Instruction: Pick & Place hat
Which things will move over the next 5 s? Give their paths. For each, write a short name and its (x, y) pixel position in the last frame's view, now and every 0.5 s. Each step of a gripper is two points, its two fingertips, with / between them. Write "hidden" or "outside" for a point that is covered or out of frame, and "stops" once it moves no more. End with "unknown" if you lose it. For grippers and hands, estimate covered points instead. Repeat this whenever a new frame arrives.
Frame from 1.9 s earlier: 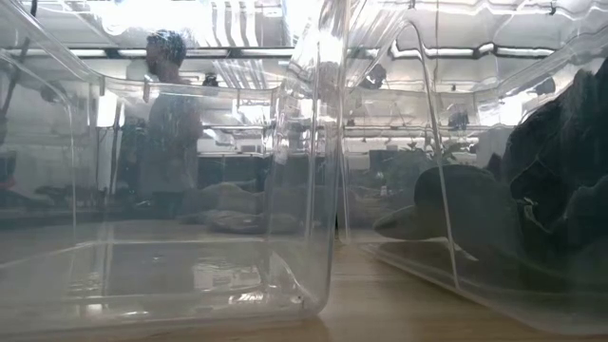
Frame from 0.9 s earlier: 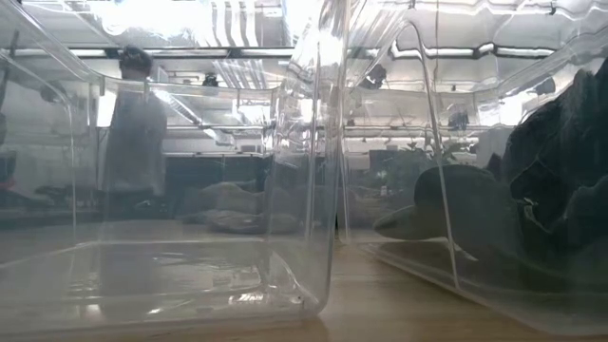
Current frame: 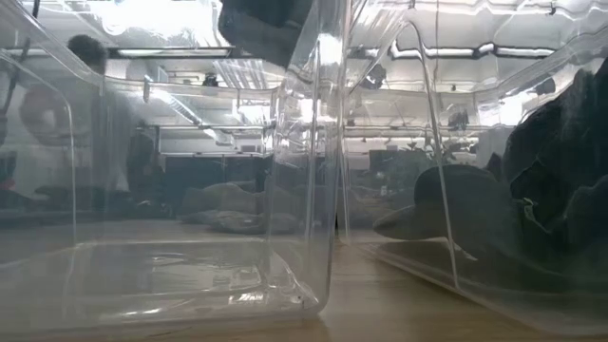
dark green cap: (271, 25) (266, 44) (266, 44) (269, 44) (274, 45) (304, 29) hidden hidden hidden (521, 95) (522, 94)
dark green cap: (521, 201) (521, 201) (521, 201) (521, 201) (521, 201) (521, 201) (521, 201) (511, 202) (499, 203) (487, 204) (483, 205)
clear plastic bin: (167, 169) (167, 169) (167, 169) (167, 169) (167, 169) (167, 169) (167, 169) (160, 169) (150, 168) (141, 167) (139, 167)
clear plastic bin: (481, 157) (481, 157) (481, 157) (481, 157) (481, 157) (481, 157) (481, 157) (474, 157) (466, 157) (458, 158) (456, 158)
robot's left gripper: (233, 8)/(233, 8) (227, 31)/(227, 31) (226, 30)/(226, 30) (227, 29)/(227, 29) (236, 28)/(236, 27) outside outside outside outside outside outside
robot's right gripper: outside outside (280, 15)/(289, 17) (281, 21)/(282, 21) (293, 26)/(294, 26) (326, 13)/(326, 13) outside outside outside (427, 15)/(433, 17) outside/(408, 11)

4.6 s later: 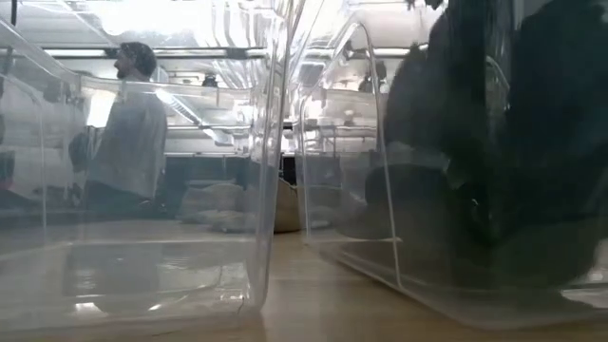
robot's left gripper: outside outside outside outside (255, 58)/(261, 51) (271, 122)/(277, 115) (283, 152)/(290, 146) (278, 162)/(288, 154) (273, 174)/(286, 167) (261, 199)/(275, 195) (269, 198)/(273, 197)
robot's right gripper: (417, 14)/(432, 20) outside/(387, 14) (344, 37)/(363, 50) (372, 89)/(385, 98) (369, 86)/(382, 98) (358, 62)/(370, 78) (369, 60)/(381, 76) stops

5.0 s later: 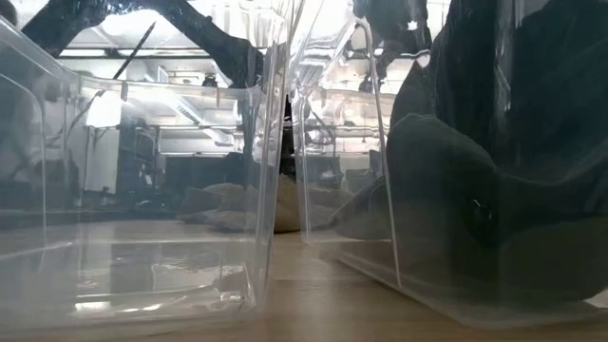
beige cap: (274, 206) (276, 159) (279, 112) (275, 66) (271, 40) (274, 29) (278, 30) (279, 32) (284, 33) (297, 19) (335, 7)
robot's left gripper: (269, 198)/(273, 197) (273, 162)/(274, 162) (267, 106)/(267, 106) (257, 41)/(258, 41) (246, 15)/(246, 15) (253, 6)/(253, 6) (254, 3)/(254, 3) (252, 7)/(254, 3) outside outside outside
robot's right gripper: (367, 60)/(378, 75) (364, 61)/(374, 76) (343, 54)/(355, 69) (324, 27)/(337, 43) (322, 5)/(334, 23) outside/(327, 18) (322, 11)/(322, 13) (322, 14)/(323, 14) (327, 21)/(327, 21) outside outside

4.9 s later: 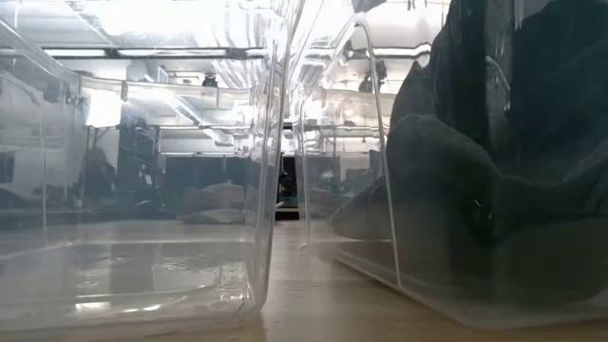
beige cap: (351, 4) (270, 22) (189, 40) (122, 69) (120, 119) (122, 133) (125, 138) (133, 144) stops
dark green cap: (481, 207) (481, 207) (481, 207) (484, 207) (493, 207) stops
clear plastic bin: (139, 167) (139, 167) (139, 167) (139, 167) (139, 167) (139, 167) (143, 167) (152, 167) stops
robot's left gripper: outside outside outside outside outside outside outside outside outside (228, 6)/outside (242, 65)/(251, 58)
robot's right gripper: outside outside outside (228, 34)/(229, 35) (205, 51)/(206, 52) (187, 21)/(223, 61) (203, 49)/(225, 70) (205, 52)/(211, 58) (197, 4)/(224, 38) outside outside

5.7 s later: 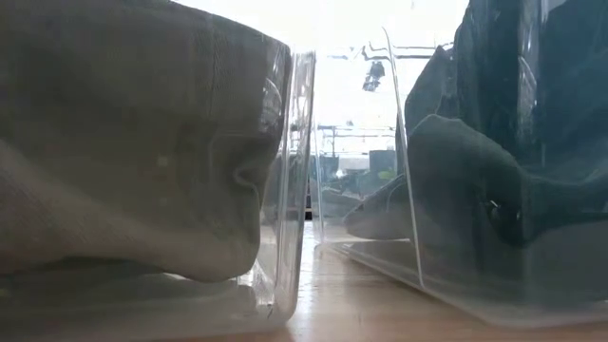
beige cap: (137, 143) (137, 143) (137, 143) (137, 143) (137, 143) (137, 143) (137, 143) (137, 143) (137, 144) (140, 152) (141, 158)
robot's left gripper: (225, 155)/(235, 152) (214, 179)/(224, 176) (219, 185)/(229, 181) (226, 185)/(227, 185) (226, 145)/(227, 145) (227, 63)/(228, 63) outside outside outside outside outside
robot's right gripper: outside outside outside outside outside outside (362, 3)/(368, 11) (372, 15)/(377, 22) stops

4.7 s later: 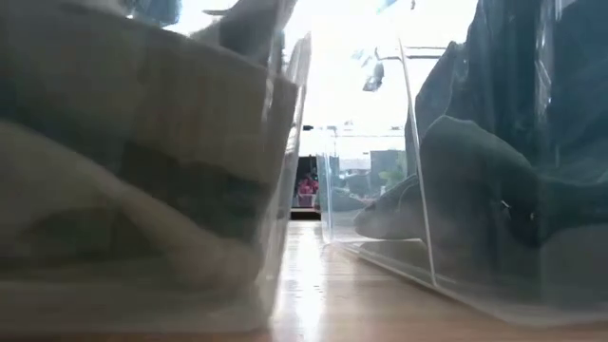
robot's left gripper: outside outside outside outside (280, 24)/(291, 7) (299, 79)/(306, 64) (307, 124)/(316, 111) (332, 135)/(341, 120) (336, 122)/(344, 107) (336, 96)/(342, 80) (330, 67)/(335, 50)
robot's right gripper: (371, 15)/(376, 21) (371, 15)/(376, 21) (369, 11)/(373, 19) outside/(370, 4) outside outside outside outside outside (439, 84)/(454, 99) (431, 156)/(444, 164)

